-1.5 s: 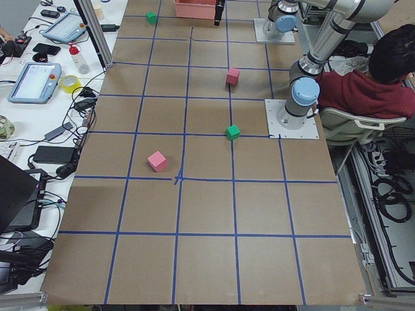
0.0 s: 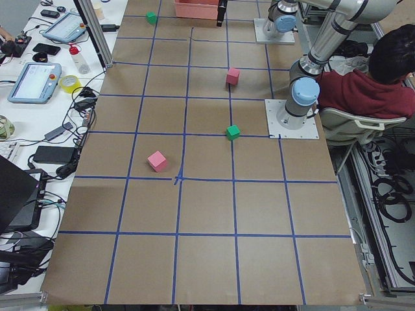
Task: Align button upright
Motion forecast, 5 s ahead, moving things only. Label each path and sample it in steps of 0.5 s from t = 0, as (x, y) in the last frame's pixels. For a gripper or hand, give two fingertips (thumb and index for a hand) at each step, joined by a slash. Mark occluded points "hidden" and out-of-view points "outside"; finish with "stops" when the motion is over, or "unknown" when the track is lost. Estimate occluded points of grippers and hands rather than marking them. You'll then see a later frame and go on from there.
robot's right gripper: outside outside outside outside (198, 2)/outside (200, 6)/outside (201, 9)/(202, 3) (200, 7)/(201, 4) outside outside (180, 13)/(180, 9)

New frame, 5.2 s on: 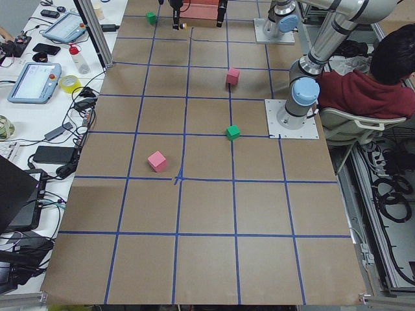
yellow-capped black push button: (180, 27) (179, 39) (178, 52) (177, 64) stops
robot's left gripper: (219, 28)/(221, 14) (219, 28)/(221, 14) (219, 28)/(221, 14) (219, 28)/(221, 14) (219, 28)/(221, 14) (218, 29)/(221, 16) (211, 33)/(212, 19) (204, 38)/(206, 24) (203, 44)/(205, 32) (199, 58)/(201, 47) (187, 63)/(188, 52)
robot's right gripper: (177, 30)/(178, 26) (175, 52)/(176, 48) (174, 62)/(176, 58) (174, 66)/(175, 63) (175, 68)/(176, 63) (174, 61)/(175, 53) (179, 39)/(180, 31) (192, 11)/(193, 4) (198, 1)/outside outside outside

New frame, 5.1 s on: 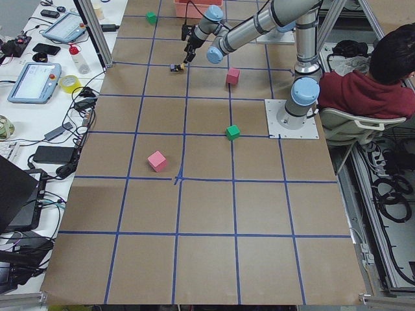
yellow-capped black push button: (177, 67) (177, 67) (177, 67) (177, 67) (175, 63) (177, 61) (183, 59) (188, 57) (189, 59) (186, 63) (186, 62)
robot's left gripper: (185, 63)/(185, 52) (179, 69)/(180, 59) (178, 71)/(179, 61) (179, 71)/(180, 64) (178, 67)/(179, 63) (175, 61)/(176, 57) (184, 61)/(186, 57) (192, 59)/(193, 55) (189, 60)/(190, 56) (186, 64)/(186, 60) (186, 63)/(186, 59)

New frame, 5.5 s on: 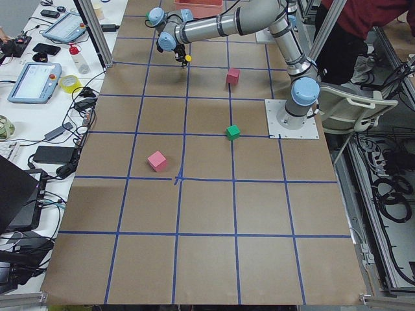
human hand on the left: (5, 43)/(10, 40) (8, 42)/(13, 39) (10, 41)/(16, 37) (10, 41)/(16, 38) (10, 41)/(16, 39) (10, 41)/(16, 39) (10, 41)/(16, 38) (11, 41)/(17, 37) (12, 40)/(18, 36) (13, 38)/(19, 35) (15, 35)/(21, 32)
robot's left gripper: (186, 63)/(186, 59) (188, 63)/(188, 59) (185, 64)/(185, 59) (184, 64)/(185, 60) (185, 65)/(185, 61) (183, 63)/(182, 57) (177, 59)/(177, 47) (176, 48)/(177, 34) (186, 29)/(189, 15) (194, 27)/(198, 13) (193, 31)/(197, 18)

